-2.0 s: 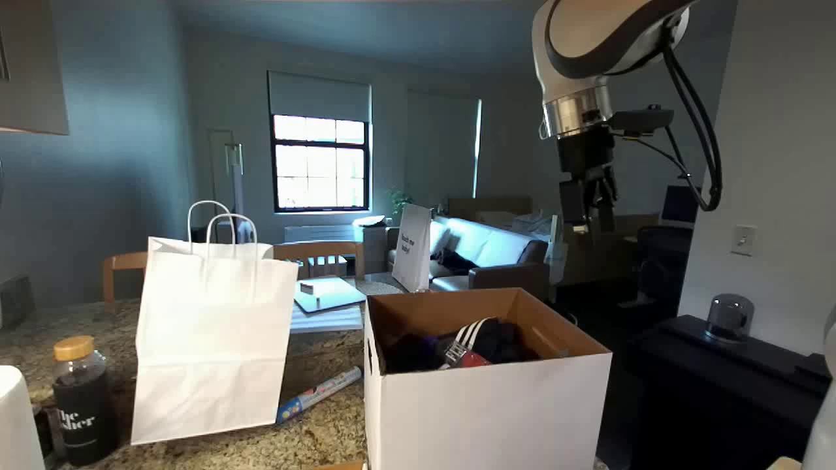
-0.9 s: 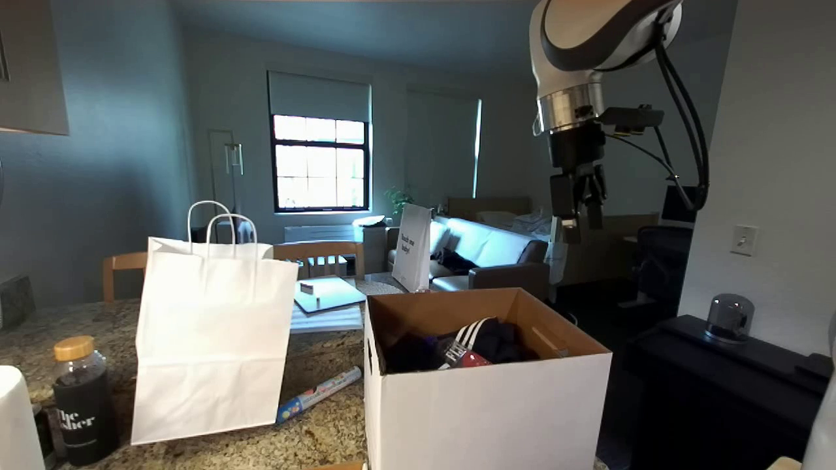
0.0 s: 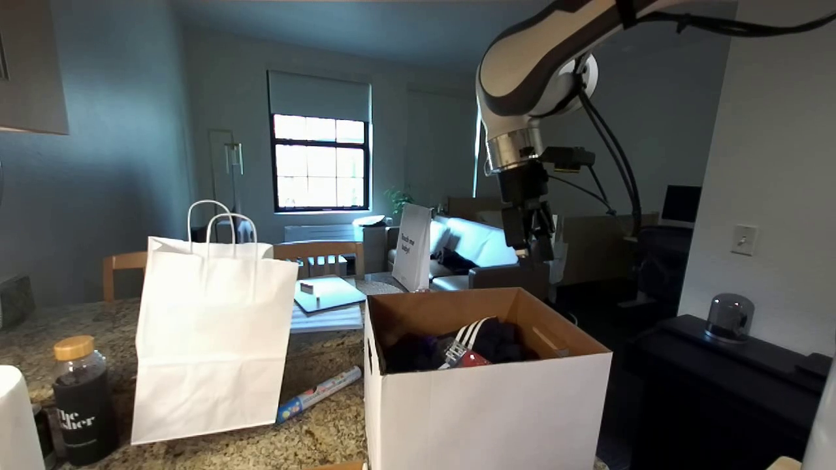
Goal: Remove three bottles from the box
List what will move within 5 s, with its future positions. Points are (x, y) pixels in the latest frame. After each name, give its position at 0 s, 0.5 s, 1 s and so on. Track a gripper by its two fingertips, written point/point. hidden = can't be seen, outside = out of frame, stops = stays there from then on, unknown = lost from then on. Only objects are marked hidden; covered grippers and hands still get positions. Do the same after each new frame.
clear Fiji water bottle: (468, 384) (468, 384) (468, 384) (468, 384) (468, 384) (468, 384) (468, 384) (468, 382) (469, 373) (459, 326) (430, 285)
gripper: (548, 261)/(530, 272) (547, 271)/(529, 283) (522, 306)/(508, 315) (498, 318)/(486, 328) (493, 326)/(480, 337) (498, 365)/(486, 377) (492, 375)/(479, 389) (487, 381)/(477, 393) (482, 374)/(474, 383) (469, 318)/(458, 324) (436, 267)/(415, 270)

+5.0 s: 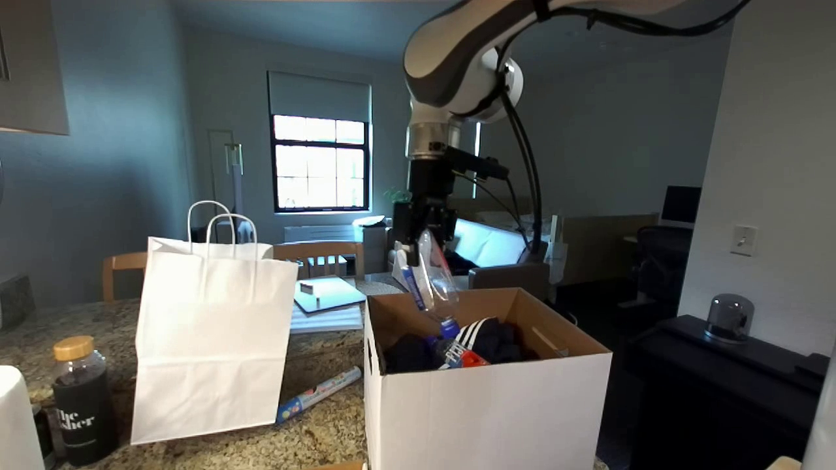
clear Fiji water bottle: (430, 285) (345, 323) (290, 406) hidden hidden hidden hidden hidden hidden hidden hidden
gripper: (436, 267)/(415, 270) (354, 284)/(316, 293) (292, 375)/(246, 404) outside outside outside outside (269, 377)/(189, 423) (340, 314)/(280, 338) (405, 285)/(354, 290) (492, 278)/(448, 271)

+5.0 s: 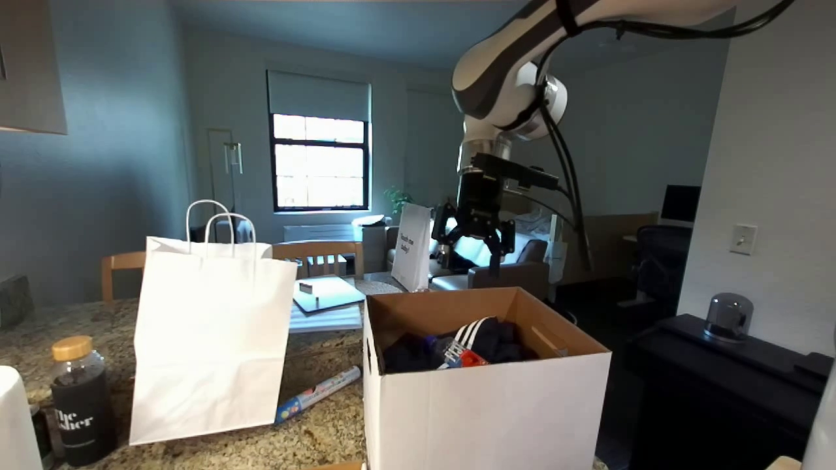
clear Fiji water bottle: (458, 358) (458, 358) (458, 358) (458, 358) (458, 359) (457, 361) (455, 361) (459, 338) (461, 280) (462, 242) (466, 222)
dark garment with white stripes: (460, 355) (460, 355) (460, 355) (460, 355) (460, 356) (460, 358) (460, 358) (457, 353) (452, 337) (449, 323) (451, 314)
gripper: (492, 278)/(448, 271) (483, 279)/(440, 274) (467, 298)/(427, 295) (483, 328)/(447, 339) (488, 350)/(459, 373) (467, 357)/(437, 378) (462, 362)/(441, 374) (459, 329)/(438, 338) (465, 272)/(441, 276) (467, 239)/(441, 240) (472, 216)/(444, 215)

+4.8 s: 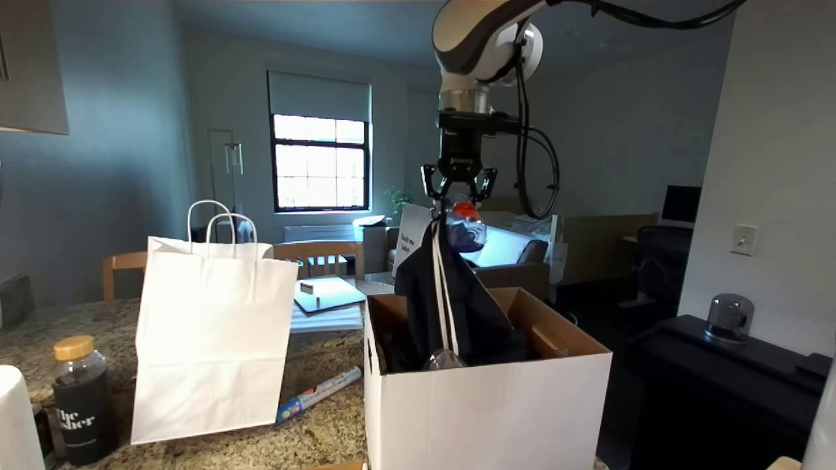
clear Fiji water bottle: (465, 225) (466, 219) (466, 219) (466, 217) (467, 249) (468, 298) (469, 346) (469, 359) stops
dark garment with white stripes: (451, 315) (451, 312) (451, 312) (451, 312) (449, 319) (446, 330) (444, 341) stops
gripper: (470, 222)/(444, 221) (472, 218)/(446, 217) (473, 218)/(446, 218) (473, 219)/(447, 219) (476, 217)/(448, 217) (483, 215)/(446, 214) (477, 214)/(452, 214) (485, 237)/(464, 238) (506, 282)/(468, 284) (500, 336)/(460, 338) (478, 369)/(439, 371)

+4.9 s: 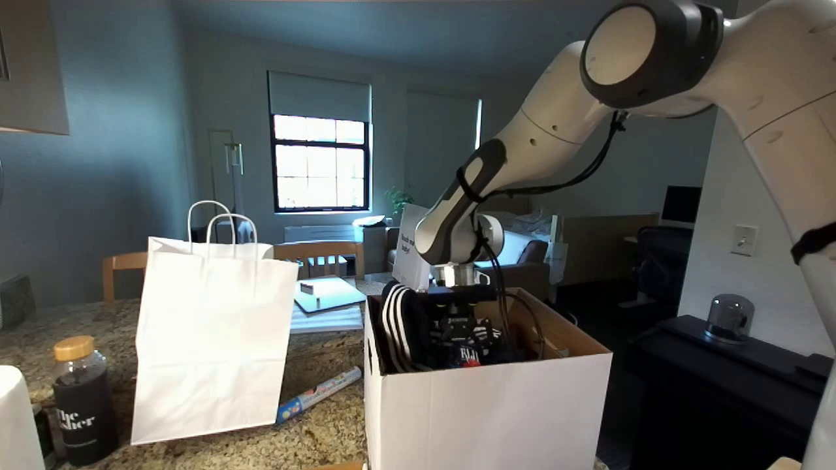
clear Fiji water bottle: (466, 360) (461, 355) (448, 310) (435, 261) (383, 274) (303, 356) hidden hidden hidden hidden hidden
gripper: (480, 367)/(441, 369) (472, 364)/(444, 366) (473, 297)/(446, 295) (458, 239)/(429, 236) (393, 255)/(358, 253) (313, 345)/(270, 350) outside outside outside outside (332, 370)/(267, 386)

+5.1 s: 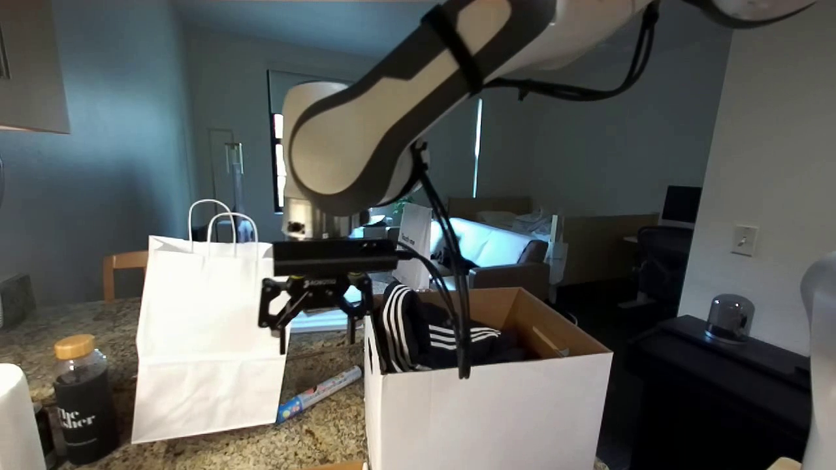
gripper: (347, 343)/(285, 353) (424, 252)/(374, 248) (478, 270)/(435, 274) (490, 296)/(452, 308) (494, 298)/(456, 312) (485, 273)/(445, 279) (480, 263)/(438, 264) (483, 277)/(441, 277) (477, 275)/(434, 275) (468, 278)/(423, 278) (465, 278)/(420, 281)

